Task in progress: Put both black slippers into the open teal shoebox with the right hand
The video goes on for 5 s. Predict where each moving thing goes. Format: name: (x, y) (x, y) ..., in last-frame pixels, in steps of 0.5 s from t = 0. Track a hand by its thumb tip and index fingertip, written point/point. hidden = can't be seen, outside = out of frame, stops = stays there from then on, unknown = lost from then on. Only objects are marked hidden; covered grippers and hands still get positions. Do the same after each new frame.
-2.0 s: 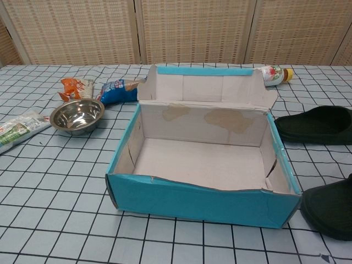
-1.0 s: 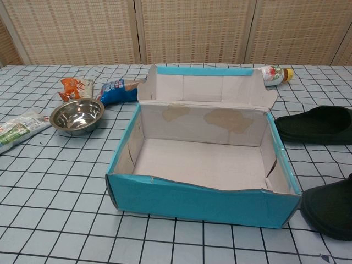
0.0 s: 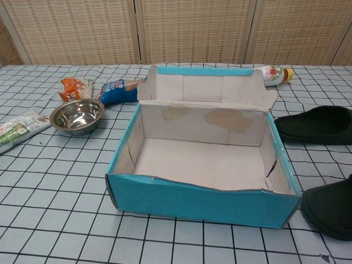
black slipper: (338, 209) (340, 209) (342, 174) (322, 115) (260, 102) (232, 127) (214, 131) (190, 131) (187, 147) (199, 157) (205, 169)
open teal shoebox: (204, 151) (204, 151) (204, 151) (204, 151) (204, 151) (204, 151) (201, 151) (196, 150) (196, 151) (205, 152) (212, 157)
right robot hand: outside outside outside outside (312, 113)/(263, 66) (265, 131)/(226, 95) (232, 136)/(212, 102) (206, 137)/(194, 104) (207, 154)/(194, 119) (221, 164)/(206, 129) (227, 176)/(209, 134)

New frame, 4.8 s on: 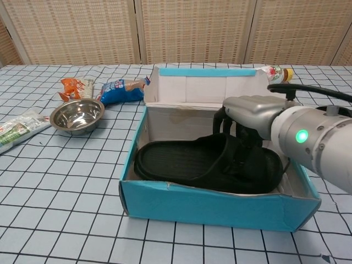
black slipper: (209, 164) (198, 175) (196, 178) stops
black slipper: (326, 126) hidden (325, 126) (325, 126) (325, 126) (325, 126) (325, 126) (325, 120) (329, 108) (326, 85) (279, 72)
open teal shoebox: (217, 154) (205, 162) stops
right robot hand: (230, 171)/(216, 139) (222, 183)/(200, 128) (224, 158)/(195, 90) (311, 114)/(272, 44) (351, 113)/(328, 45) (351, 140)/(327, 80) (351, 136)/(330, 101) (351, 128)/(336, 104) (351, 113)/(347, 88) (351, 90)/(351, 61) (316, 84)/(297, 48)

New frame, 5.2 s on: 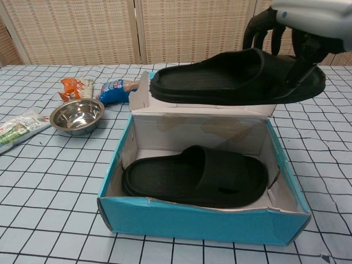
black slipper: (196, 178) (196, 178) (196, 175) (196, 172) (194, 168) (195, 166) stops
black slipper: (239, 79) (197, 133) (210, 142) (205, 144) (200, 144) (200, 147) (202, 147) (202, 142) stops
open teal shoebox: (203, 163) (203, 163) (204, 161) (201, 158) (198, 154) (200, 151) (202, 150) (204, 151) stops
right robot hand: (280, 92)/(245, 54) (235, 145)/(202, 106) (239, 155)/(212, 118) (225, 154)/(205, 122) (221, 155)/(203, 127) (222, 161)/(206, 133) (225, 159)/(209, 133) (232, 154)/(209, 115) (271, 143)/(240, 83) (323, 130)/(289, 57) outside

